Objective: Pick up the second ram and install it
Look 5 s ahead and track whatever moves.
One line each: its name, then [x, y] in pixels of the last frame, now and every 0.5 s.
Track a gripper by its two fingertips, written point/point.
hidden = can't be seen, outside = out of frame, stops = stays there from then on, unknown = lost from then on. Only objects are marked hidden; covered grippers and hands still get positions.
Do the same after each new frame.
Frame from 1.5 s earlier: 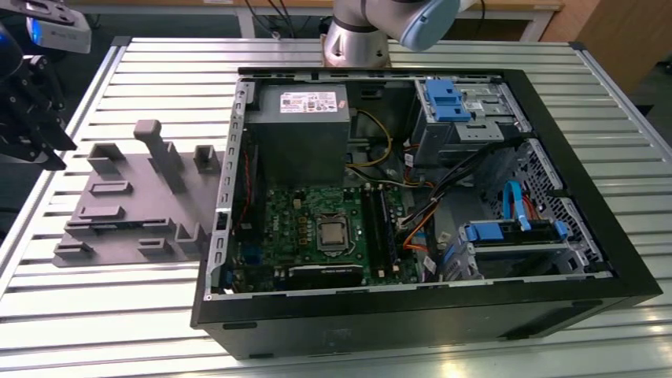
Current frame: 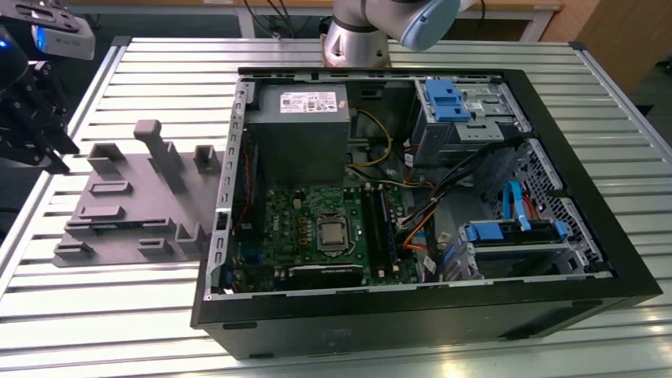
gripper: [69, 155]/[60, 173] [71, 158]/[62, 176] [73, 160]/[64, 178] [75, 163]/[66, 180] [78, 166]/[69, 184] [81, 169]/[72, 187] [81, 169]/[72, 187] [81, 169]/[72, 187] [82, 171]/[74, 189] [84, 176]/[76, 194] [86, 182]/[78, 199]

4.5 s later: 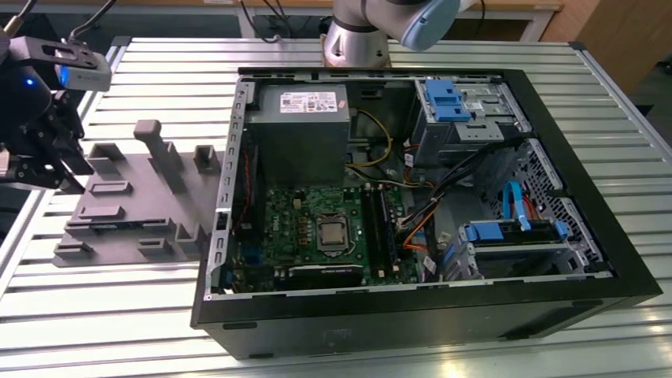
gripper: [84, 176]/[76, 194] [86, 182]/[78, 199] [89, 186]/[82, 203] [93, 189]/[86, 207] [94, 190]/[87, 208] [94, 191]/[87, 208] [95, 193]/[87, 211] [96, 196]/[89, 214] [97, 198]/[90, 216] [99, 200]/[92, 218] [100, 203]/[93, 220]

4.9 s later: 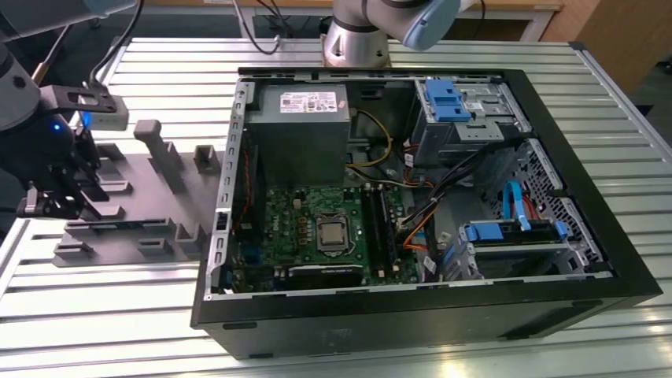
gripper: [100, 202]/[93, 220] [101, 203]/[94, 221] [102, 204]/[95, 222] [103, 206]/[96, 223] [105, 208]/[98, 225] [107, 210]/[100, 227] [109, 212]/[102, 229] [110, 214]/[104, 231] stops

